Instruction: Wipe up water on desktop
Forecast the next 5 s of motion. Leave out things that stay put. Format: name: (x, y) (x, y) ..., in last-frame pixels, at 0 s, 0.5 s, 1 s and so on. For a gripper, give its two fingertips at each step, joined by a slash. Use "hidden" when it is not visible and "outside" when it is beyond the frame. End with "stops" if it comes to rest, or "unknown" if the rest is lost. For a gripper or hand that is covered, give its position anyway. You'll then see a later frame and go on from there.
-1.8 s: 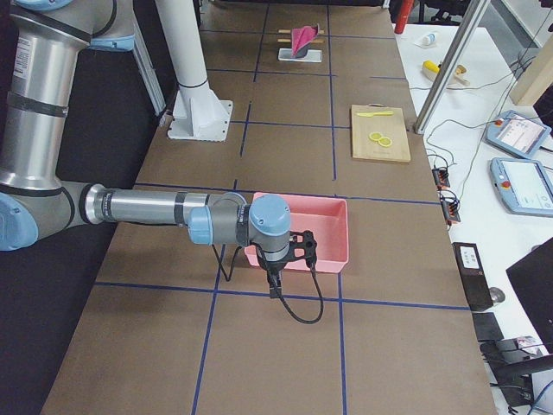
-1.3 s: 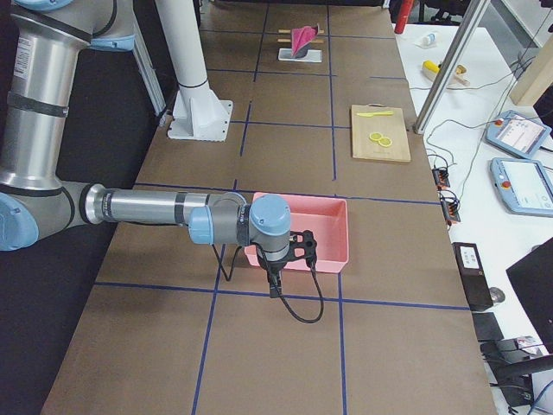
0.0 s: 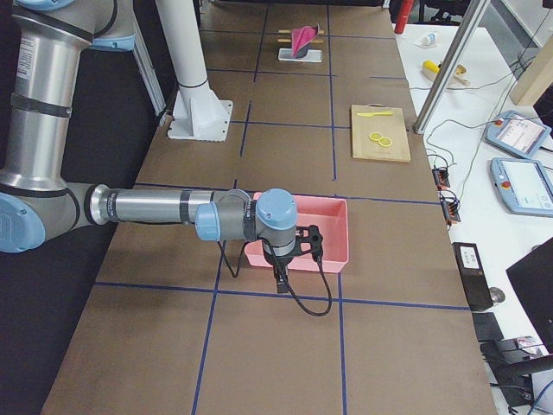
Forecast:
pink and grey cloth: (302, 40) (302, 40) (302, 40) (302, 40) (302, 40) (302, 40) (302, 40) (301, 47) (299, 55) (298, 64) (301, 70)
robot's left gripper: outside (325, 5)/(323, 12) (319, 19)/(318, 25) (317, 24)/(316, 31) (316, 29)/(316, 31) (316, 30)/(316, 30) (313, 23)/(313, 24) (311, 12)/(311, 12) (304, 23)/(304, 23) (300, 30)/(301, 30) (301, 36)/(301, 36)
robot's right gripper: (278, 257)/(282, 287) (278, 257)/(282, 287) (278, 258)/(282, 288) (278, 258)/(281, 288) (278, 259)/(281, 289) (278, 259)/(281, 289) (278, 259)/(282, 288) (284, 253)/(289, 282) (303, 222)/(312, 249) (320, 170)/(335, 191) (317, 123)/(332, 140)

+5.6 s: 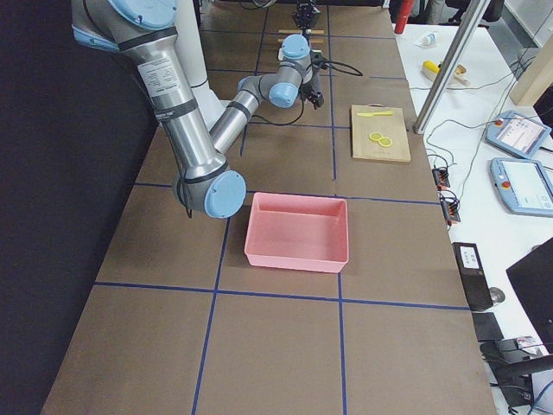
pink and grey cloth: (306, 78) (304, 81) (302, 84) (300, 86) (299, 87) (302, 93) (305, 99) (305, 108) (300, 121) (294, 134) (291, 137)
robot's left gripper: (305, 43)/(306, 43) (301, 46)/(301, 46) (296, 49)/(296, 49) (295, 49)/(295, 49) (295, 49)/(295, 49) (293, 48)/(300, 47) (298, 39)/(308, 40) (304, 31)/(306, 37) (310, 7)/(307, 16) outside outside
robot's right gripper: (299, 97)/(316, 108) (287, 88)/(304, 97) (286, 87)/(303, 96) (288, 89)/(301, 96) (294, 93)/(295, 93) (294, 92)/(295, 93) (297, 99)/(297, 99) (300, 111)/(301, 111) (301, 121)/(301, 121) (290, 134)/(290, 134) (280, 142)/(280, 143)

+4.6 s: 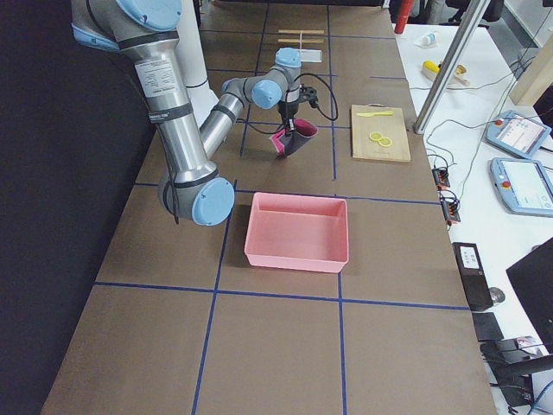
pink and grey cloth: (293, 137) (290, 137) (285, 127) (284, 129) (286, 150) (292, 171) (294, 156) (295, 140) (298, 133) (302, 137) (306, 142)
robot's right gripper: (286, 136)/(286, 137) (280, 141)/(280, 142) (281, 121)/(281, 122) (280, 120)/(280, 120) (283, 146)/(283, 147) (289, 166)/(289, 166) (293, 142)/(293, 142) (292, 121)/(292, 122) (299, 121)/(299, 122) (310, 125)/(310, 125) (312, 124)/(313, 125)

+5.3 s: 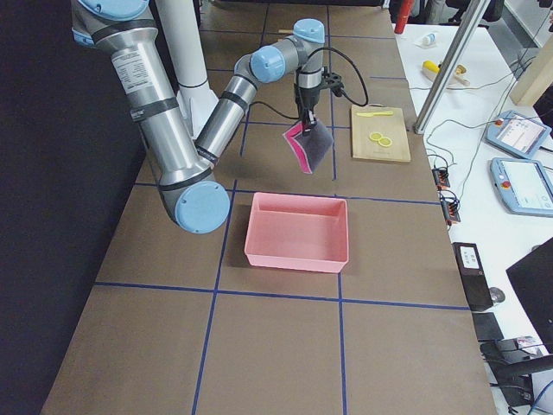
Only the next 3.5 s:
pink and grey cloth: (308, 144) (295, 188) (292, 207) (292, 223) (291, 234) (290, 238) hidden hidden
robot's right gripper: (303, 141)/(303, 142) (290, 177)/(290, 177) (288, 190)/(292, 199) (288, 199)/(296, 221) (274, 225)/(280, 252) (267, 251)/(270, 280) stops

